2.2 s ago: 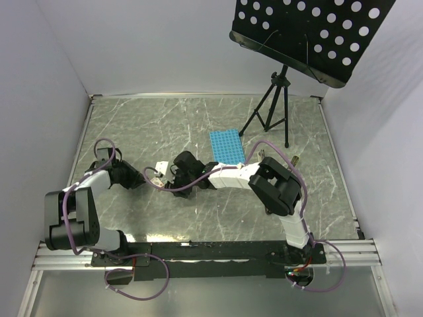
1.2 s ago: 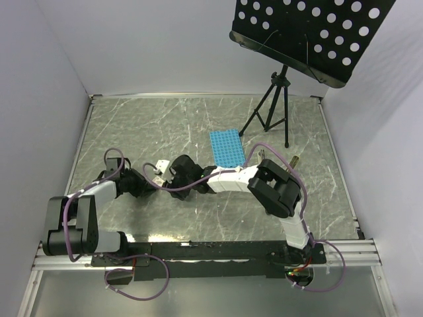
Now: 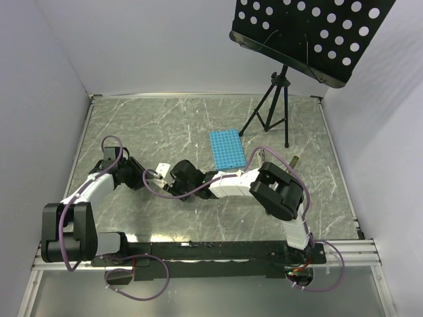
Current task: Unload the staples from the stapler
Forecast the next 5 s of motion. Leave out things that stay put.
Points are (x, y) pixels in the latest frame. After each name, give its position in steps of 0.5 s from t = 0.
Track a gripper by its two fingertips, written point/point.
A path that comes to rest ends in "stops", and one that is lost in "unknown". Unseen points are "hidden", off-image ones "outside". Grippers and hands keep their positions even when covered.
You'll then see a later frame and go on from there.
small white staple box: (160, 184) (159, 181) (158, 180) (157, 179) (156, 179) stops
robot's right gripper: (174, 196)/(176, 190) (169, 194)/(171, 189) (169, 191)/(171, 187) (168, 191)/(171, 186) (166, 190)/(169, 186) (164, 189)/(167, 184) stops

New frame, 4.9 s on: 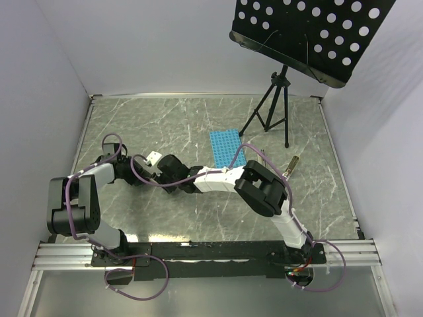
small white staple box: (151, 178) (156, 179) (161, 180) (164, 180) stops
robot's left gripper: (149, 179)/(152, 176) (151, 179)/(154, 176) (153, 181)/(157, 177) (155, 181)/(158, 177) (156, 182)/(159, 178) (159, 182)/(162, 178) (160, 181)/(164, 177) (158, 183)/(163, 177) (157, 182)/(163, 176) (157, 182)/(162, 176) (141, 145)/(158, 136)
robot's right gripper: (163, 186)/(166, 182) (163, 187)/(166, 181) (171, 192)/(178, 181) (179, 188)/(186, 178) (176, 188)/(183, 178) (174, 187)/(181, 177) (173, 185)/(181, 175) (178, 188)/(186, 177) (175, 186)/(184, 176) (177, 186)/(186, 175) (193, 170)/(211, 157)

